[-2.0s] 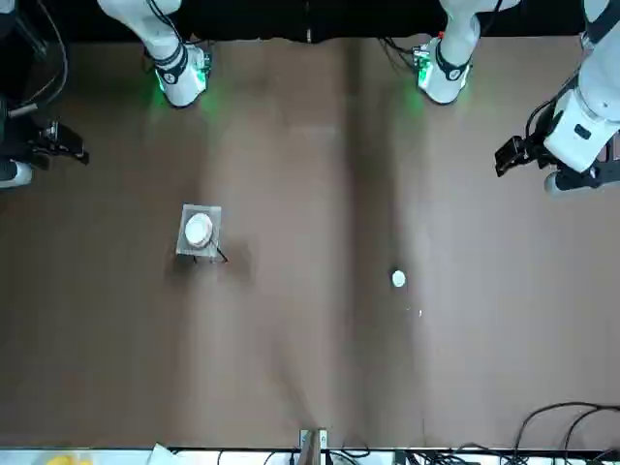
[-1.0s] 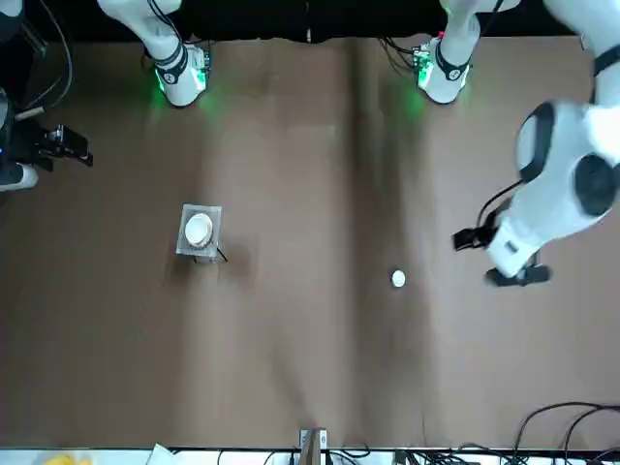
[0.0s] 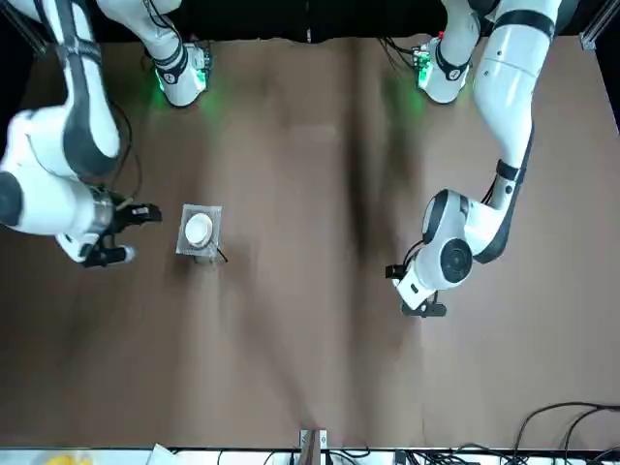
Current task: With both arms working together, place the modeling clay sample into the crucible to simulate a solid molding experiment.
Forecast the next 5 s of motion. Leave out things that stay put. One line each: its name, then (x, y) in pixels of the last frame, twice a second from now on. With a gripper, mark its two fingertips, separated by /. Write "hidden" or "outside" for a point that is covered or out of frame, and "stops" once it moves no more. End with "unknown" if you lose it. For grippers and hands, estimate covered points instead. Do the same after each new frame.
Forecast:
white modeling clay sample: (398, 279) hidden hidden hidden hidden hidden hidden (418, 268) (421, 233) (400, 208) (374, 189)
white ceramic crucible: (199, 229) (199, 229) (199, 229) (198, 228) (198, 227) (199, 225) (198, 219) (196, 213) (231, 203) (267, 188) (303, 179)
left gripper: (161, 221)/(160, 212) (178, 224)/(176, 215) (191, 226)/(189, 217) (194, 225)/(192, 216) (196, 224)/(195, 215) (196, 223)/(194, 214) (193, 219)/(191, 212) (189, 215)/(187, 209) (225, 208)/(225, 196) (261, 195)/(261, 179) (298, 186)/(299, 169)
right gripper: (387, 278)/(387, 269) (386, 282)/(385, 273) (385, 285)/(384, 275) (386, 283)/(385, 274) (387, 282)/(387, 273) (387, 283)/(387, 274) (398, 277)/(397, 267) (410, 272)/(408, 260) (412, 235)/(411, 222) (392, 211)/(391, 196) (367, 192)/(365, 179)

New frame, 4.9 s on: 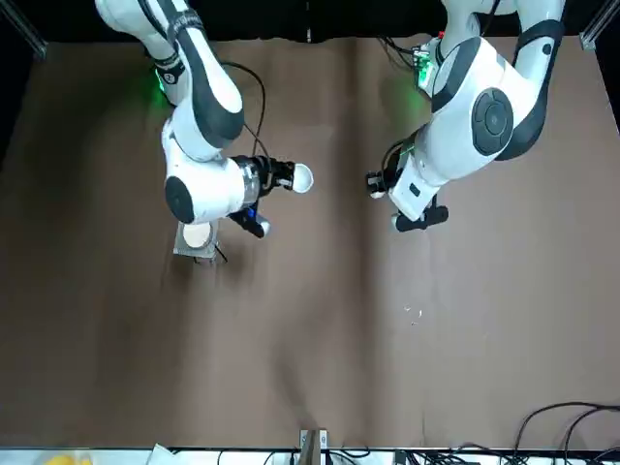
white modeling clay sample: (377, 191) (353, 177) (336, 178) hidden hidden hidden hidden hidden hidden hidden hidden
white ceramic crucible: (300, 178) (322, 183) (333, 178) (331, 179) (329, 180) (328, 180) (331, 180) (332, 181) (332, 187) (330, 191) (327, 196)
left gripper: (294, 185)/(295, 169) (317, 189)/(317, 173) (327, 184)/(328, 169) (325, 184)/(327, 169) (323, 185)/(325, 170) (322, 185)/(324, 170) (324, 185)/(326, 169) (325, 186)/(327, 170) (325, 192)/(328, 177) (323, 195)/(327, 180) (320, 200)/(324, 185)
right gripper: (370, 194)/(368, 180) (348, 183)/(346, 171) (331, 183)/(329, 171) (328, 188)/(325, 177) (324, 194)/(321, 183) (321, 200)/(317, 190) (331, 220)/(326, 209) (332, 228)/(325, 217) (324, 223)/(317, 212) (324, 222)/(317, 212) (330, 221)/(324, 211)

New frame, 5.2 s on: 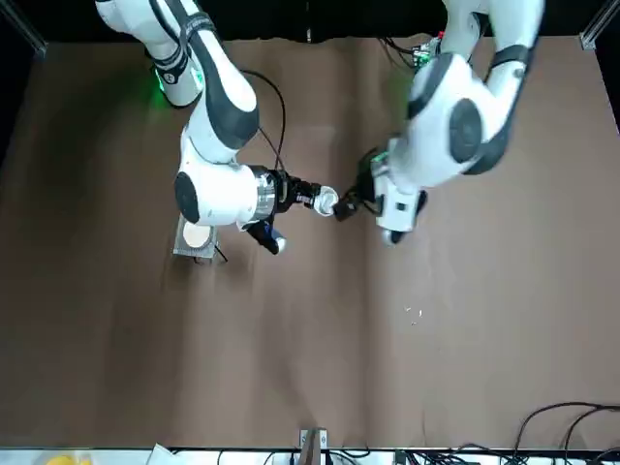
white modeling clay sample: (327, 201) (290, 214) (229, 224) (214, 227) (205, 229) (198, 231) stops
white ceramic crucible: (325, 201) (288, 213) (227, 223) (212, 226) (205, 227) (198, 229) stops
left gripper: (317, 204)/(322, 189) (279, 218)/(283, 203) (218, 229)/(220, 215) (203, 232)/(203, 220) (195, 234)/(194, 223) (188, 235)/(186, 226) (192, 236)/(191, 227) (191, 238)/(191, 229) (182, 233)/(182, 224) (163, 215)/(163, 205) (144, 197)/(144, 187)
right gripper: (339, 221)/(334, 210) (419, 236)/(415, 225) (442, 226)/(439, 213) (456, 205)/(453, 192) (469, 183)/(466, 171) (481, 163)/(479, 150) (481, 162)/(479, 150) (475, 159)/(472, 146) (471, 157)/(468, 144) (477, 157)/(474, 145) (483, 158)/(480, 145)

